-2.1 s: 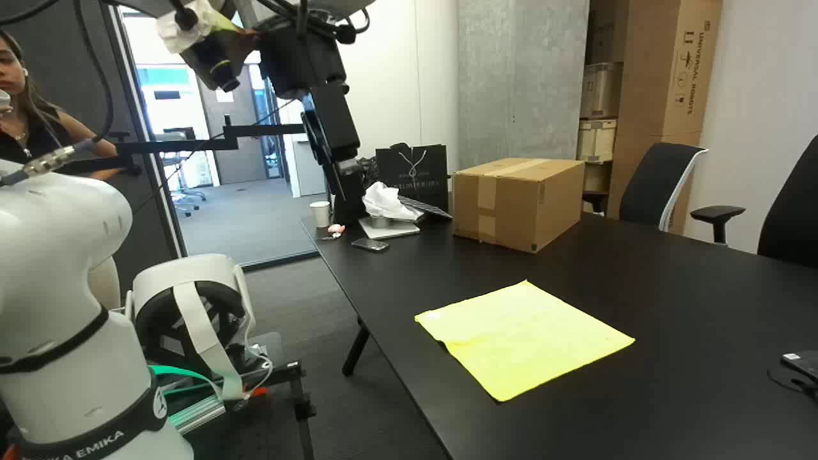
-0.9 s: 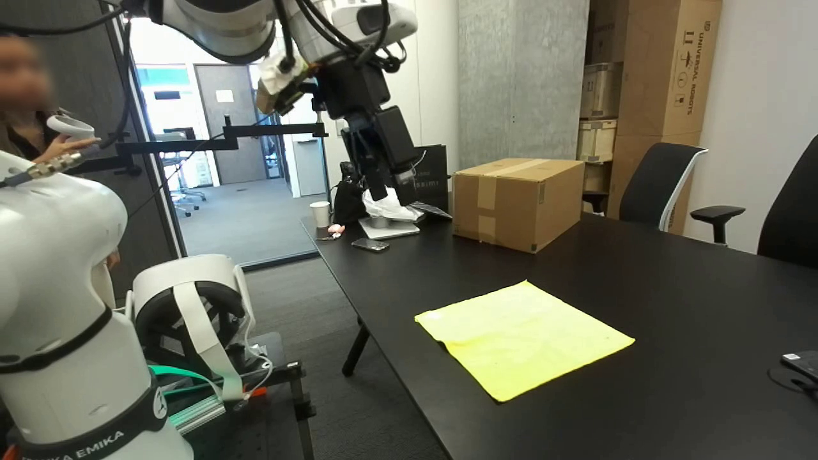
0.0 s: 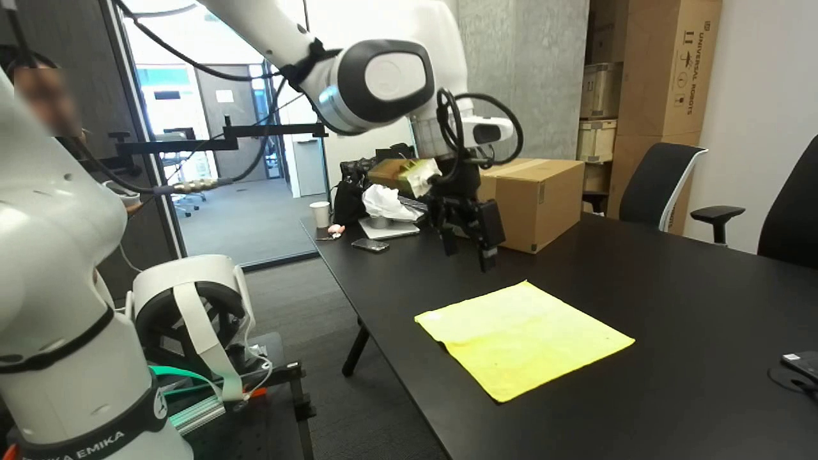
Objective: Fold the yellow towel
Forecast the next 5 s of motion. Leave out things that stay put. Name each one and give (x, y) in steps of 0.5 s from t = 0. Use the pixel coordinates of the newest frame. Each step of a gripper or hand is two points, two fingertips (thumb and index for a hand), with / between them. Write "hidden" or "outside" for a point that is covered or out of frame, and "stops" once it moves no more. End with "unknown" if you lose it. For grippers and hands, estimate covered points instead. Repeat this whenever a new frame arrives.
yellow towel: (521, 336) (521, 336) (521, 336) (521, 336) (521, 336) (521, 336) (521, 336) (523, 334) (524, 330) (526, 321) (531, 318)
human hand on the left: (123, 198)/(139, 204) (125, 239)/(143, 236) (120, 261)/(141, 257) (118, 269)/(142, 265) (121, 267)/(146, 264) (120, 268)/(146, 265) (120, 261)/(143, 257) (122, 242)/(140, 239) (126, 218)/(142, 217) (139, 205)/(162, 209) (170, 211)/(193, 218)
human hand on the right: outside (100, 279)/(97, 287) outside outside outside outside outside outside (126, 266)/(132, 278) (138, 258)/(146, 269) (152, 256)/(161, 265)
gripper: (490, 270)/(455, 256) (511, 322)/(477, 299) (526, 363)/(493, 334) (527, 396)/(496, 360) (516, 408)/(486, 372) (516, 407)/(484, 373) (516, 408)/(484, 376) (505, 393)/(491, 379) (496, 363)/(494, 362) (502, 335)/(500, 334) (521, 300)/(519, 299)

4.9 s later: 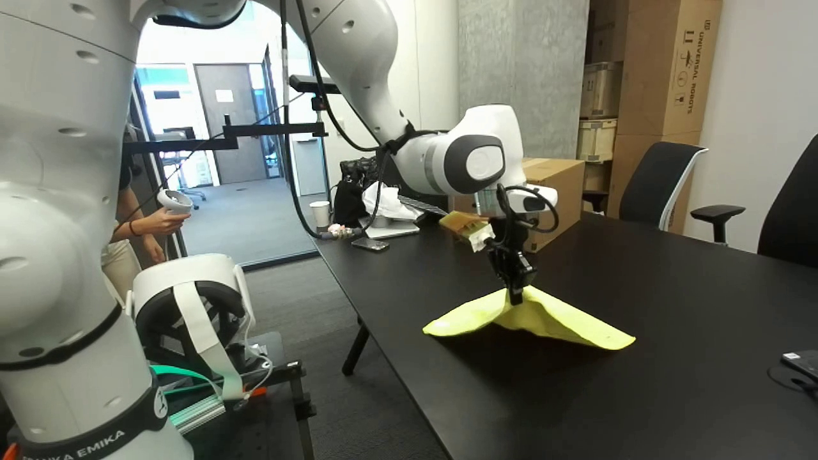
yellow towel: (529, 318) (539, 319) (541, 325) (545, 325) stops
human hand on the left: (167, 208)/(190, 215) (188, 227)/(211, 233) (208, 231)/(229, 236) (221, 241)/(242, 246) (231, 248)/(252, 253) (222, 240)/(243, 247) (213, 233)/(235, 241) (207, 227)/(229, 236) outside outside outside
human hand on the right: (151, 256)/(160, 264) (157, 257)/(165, 266) outside outside (171, 250)/(180, 261) stops
gripper: (517, 304)/(516, 303) (544, 293)/(542, 293) (558, 303)/(557, 303) (577, 291)/(575, 291) (587, 305)/(586, 305) (594, 305)/(592, 304) (599, 310)/(586, 304) (606, 307)/(577, 294) (597, 291)/(568, 280) (577, 280)/(549, 271) (543, 288)/(520, 277)

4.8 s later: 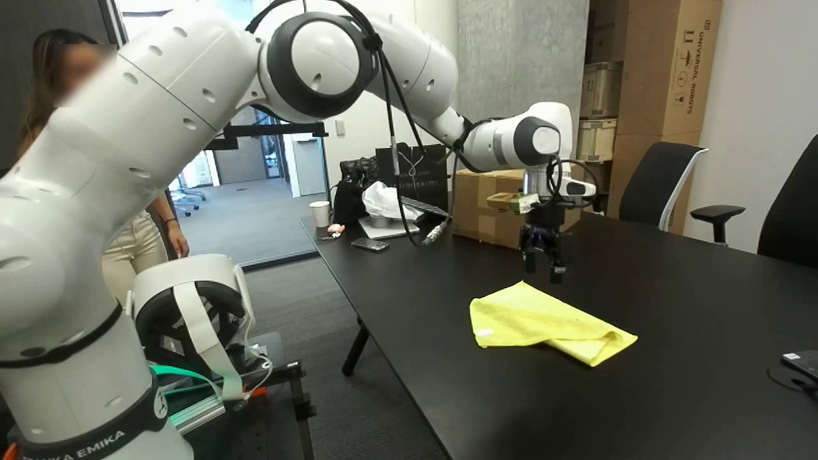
human hand on the left: outside outside outside (134, 223)/(157, 223) (152, 226)/(176, 227) (163, 236)/(188, 236) (171, 247)/(196, 246) (171, 250)/(194, 249) (170, 251)/(193, 251) (169, 242)/(192, 243) (171, 223)/(194, 225)
human hand on the right: (174, 248)/(183, 258) (166, 250)/(175, 260) (157, 252)/(166, 262) (151, 253)/(160, 263) (151, 254)/(160, 264) outside outside outside outside outside (159, 253)/(167, 264)
gripper: (557, 285)/(532, 274) (524, 296)/(504, 283) (492, 320)/(475, 302) (472, 343)/(456, 321) (468, 336)/(453, 314) (473, 327)/(456, 306) (486, 332)/(468, 310) (494, 345)/(476, 322) (500, 348)/(482, 325) (500, 347)/(487, 329) (490, 332)/(487, 329)

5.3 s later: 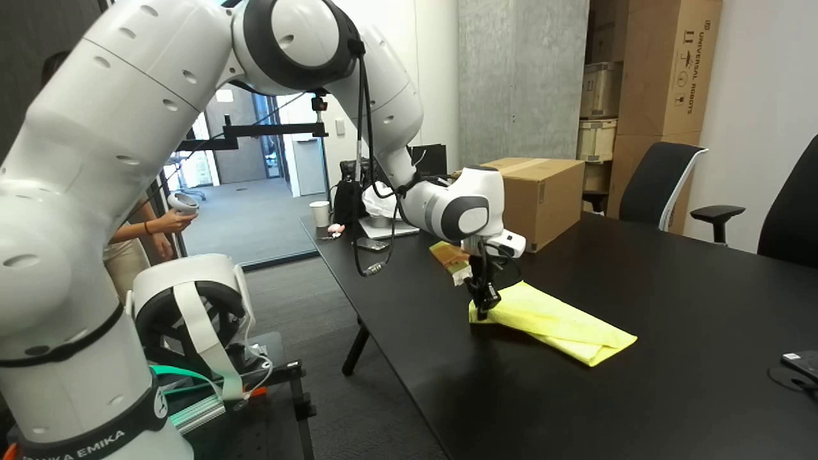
human hand on the left: (175, 211)/(197, 215) (195, 211)/(216, 215) (216, 213)/(236, 218) (235, 215)/(253, 220) (245, 220)/(263, 224) (245, 223)/(263, 226) (236, 222)/(254, 222) (228, 219)/(247, 219) (220, 215)/(242, 216) (208, 201)/(229, 201) outside
human hand on the right: (160, 252)/(167, 262) (166, 252)/(174, 262) (173, 251)/(181, 261) (178, 251)/(185, 260) outside outside outside outside (183, 250)/(190, 259) stops
gripper: (482, 319)/(481, 317) (487, 300)/(485, 299) (493, 286)/(491, 285) (504, 281)/(502, 280) (516, 275)/(514, 274) (520, 282)/(518, 281) (525, 275)/(523, 274) (529, 272)/(524, 270) (537, 272)/(518, 265) (545, 273)/(521, 264) (543, 248)/(517, 243)

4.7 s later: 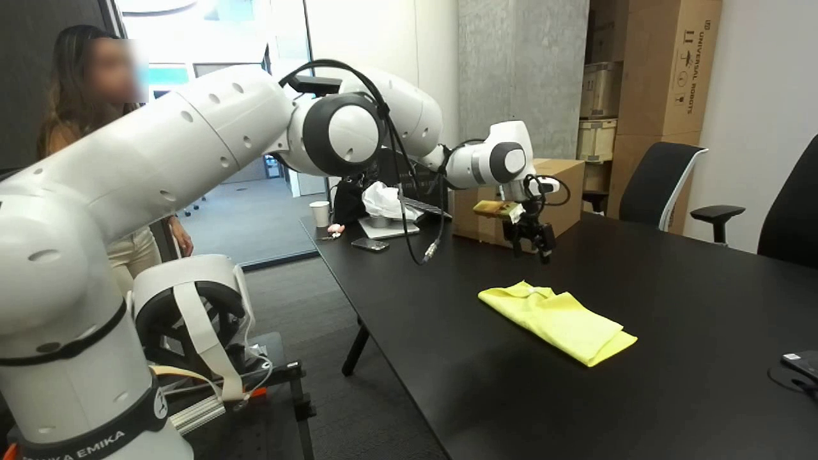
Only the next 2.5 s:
human hand on the right: (179, 248)/(187, 257) (180, 245)/(189, 256) (179, 245)/(188, 256) (165, 252)/(174, 262) (147, 258)/(157, 269) (133, 263)/(143, 273)
gripper: (547, 264)/(521, 257) (538, 232)/(510, 230) (513, 202)/(484, 202) (471, 185)/(451, 184) (435, 192)/(425, 186) (410, 212)/(406, 201)

